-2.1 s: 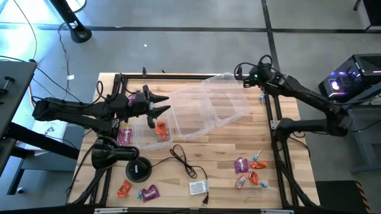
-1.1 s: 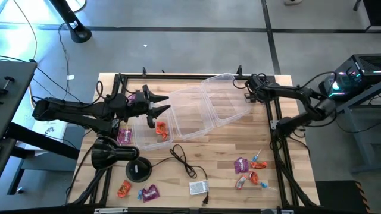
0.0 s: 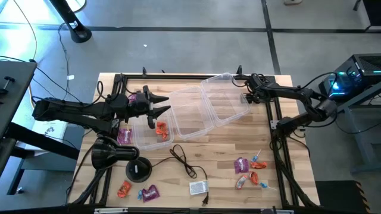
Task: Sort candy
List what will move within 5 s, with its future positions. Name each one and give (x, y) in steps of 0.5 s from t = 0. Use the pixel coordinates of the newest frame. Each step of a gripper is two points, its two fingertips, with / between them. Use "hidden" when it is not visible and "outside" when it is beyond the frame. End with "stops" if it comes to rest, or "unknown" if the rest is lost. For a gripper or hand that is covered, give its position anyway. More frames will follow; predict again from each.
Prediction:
clear plastic container: (152, 123) (152, 123) (152, 123) (152, 123) (152, 123) (152, 123) (152, 123) (151, 124) (146, 127) (143, 127) (142, 128)
blue lollipop: hidden hidden (251, 85) (236, 90) (218, 111) hidden hidden hidden hidden hidden hidden
orange candy packet: (161, 130) (161, 130) (161, 130) (161, 130) (161, 130) (161, 130) (161, 130) (160, 130) (156, 133) (153, 132) (151, 131)
robot's left gripper: (169, 99)/(171, 106) (167, 96)/(169, 104) (164, 96)/(163, 105) (164, 101)/(163, 110) (164, 119)/(159, 128) (157, 69)/(162, 74) (150, 63)/(154, 66) (152, 81)/(156, 85) (149, 92)/(152, 96) (152, 91)/(155, 94) (149, 96)/(152, 100)
robot's right gripper: (250, 100)/(257, 100) (256, 100)/(257, 100) (251, 89)/(253, 88) (232, 89)/(233, 88) (217, 105)/(221, 99) (216, 105)/(219, 98) (214, 105)/(218, 99) (210, 112)/(214, 107) (209, 115)/(213, 110) (207, 112)/(210, 106) (206, 112)/(209, 106)

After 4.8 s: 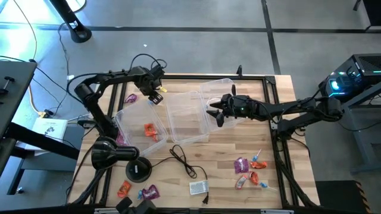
robot's left gripper: (149, 95)/(152, 99) (149, 98)/(152, 102) (152, 93)/(154, 98) (156, 102)/(157, 107) (153, 100)/(155, 105) (157, 93)/(157, 93) (152, 98)/(153, 100) (148, 96)/(153, 101) (148, 99)/(153, 104) (147, 101)/(152, 105) (151, 103)/(151, 103)

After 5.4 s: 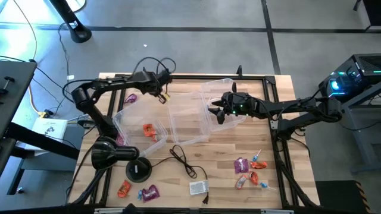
blue lollipop: hidden hidden hidden (210, 94) (213, 104) (216, 115) stops
purple candy packet: (131, 99) (131, 99) (131, 99) (131, 99) (131, 99) (131, 99) (131, 99) (131, 99) hidden (130, 101) (147, 85)
robot's left gripper: (157, 90)/(157, 90) (170, 75)/(170, 75) (206, 84)/(206, 84) (214, 87)/(214, 87) (215, 83)/(216, 87) (165, 64)/(171, 71) (131, 83)/(139, 88) (126, 85)/(133, 88) (129, 97)/(134, 99) (132, 98)/(136, 100) (145, 84)/(145, 84)
robot's right gripper: (208, 109)/(211, 104) (212, 102)/(214, 96) (219, 99)/(220, 91) (219, 100)/(220, 92) (219, 99)/(220, 91) (218, 100)/(220, 92) (218, 100)/(220, 93) (218, 101)/(220, 93) stops

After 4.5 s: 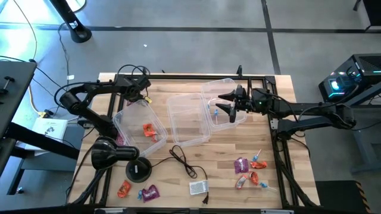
clear plastic container: (141, 128) (141, 128) (141, 128) (141, 128) (141, 128) (143, 127) (146, 125) (148, 120) (149, 112) (150, 109) (151, 109)
purple candy packet: (130, 101) (147, 85) (173, 97) (194, 121) stops
orange candy packet: (149, 131) (149, 131) (149, 131) (149, 131) (149, 131) (152, 130) (154, 129) (156, 124) (158, 117) hidden hidden
robot's left gripper: (132, 98)/(136, 100) (145, 84)/(145, 84) (174, 96)/(174, 96) (190, 105)/(191, 110) (168, 124)/(170, 132) (146, 114)/(146, 115) (144, 108)/(144, 108) (161, 91)/(161, 91) (162, 78)/(162, 78) (175, 106)/(175, 106) (175, 120)/(175, 120)
robot's right gripper: (215, 104)/(218, 97) (216, 102)/(219, 95) (216, 101)/(219, 94) (216, 101)/(219, 94) (216, 101)/(219, 95) (216, 101)/(219, 95) (216, 102)/(219, 95) (213, 103)/(216, 97) (211, 102)/(214, 95) (216, 127)/(214, 117) (225, 156)/(224, 147)

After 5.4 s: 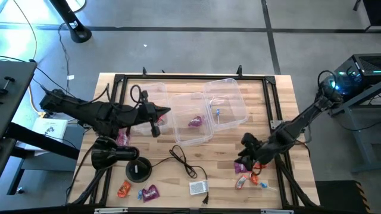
clear plastic container: (191, 119) (191, 119) (191, 119) (191, 119) (191, 119) (191, 119) (192, 123) (197, 136) (199, 139) stops
purple candy packet: (195, 122) (195, 122) (195, 122) (195, 122) (195, 122) hidden hidden (197, 131) (197, 143) stops
purple candy packet: (241, 165) (241, 165) hidden hidden (204, 124) (197, 118) (189, 113) (190, 122) (189, 134) stops
robot's left gripper: (170, 108)/(170, 108) (168, 107)/(168, 107) (167, 108)/(167, 108) (166, 104)/(166, 104) (164, 104)/(164, 104) stops
robot's right gripper: (235, 161)/(238, 156) (240, 164)/(246, 158) (241, 166)/(246, 160) (239, 150)/(240, 150) (210, 129)/(210, 129) (190, 117)/(191, 113) (195, 125)/(198, 115) (211, 147)/(213, 137) (207, 145)/(209, 134) (234, 167)/(239, 158) (241, 180)/(248, 174)

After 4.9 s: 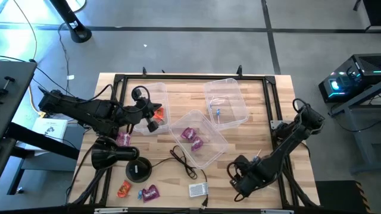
orange candy packet: hidden hidden hidden hidden (213, 133) (181, 109) (162, 103) (158, 105) stops
robot's left gripper: (162, 105)/(162, 105) (162, 105)/(162, 105) (161, 106)/(161, 106) (161, 105)/(161, 105) (164, 102)/(164, 102) (171, 105)/(171, 105) (164, 110)/(164, 110) (163, 108)/(163, 108) (164, 110)/(164, 110) stops
robot's right gripper: (239, 178)/(246, 172) (239, 181)/(247, 177) (239, 179)/(247, 175) (241, 175)/(242, 175) (218, 145)/(218, 145) (175, 107)/(175, 107) (160, 97)/(160, 95) (172, 107)/(175, 97) (219, 138)/(224, 127) (249, 165)/(258, 159) (252, 177)/(261, 172)

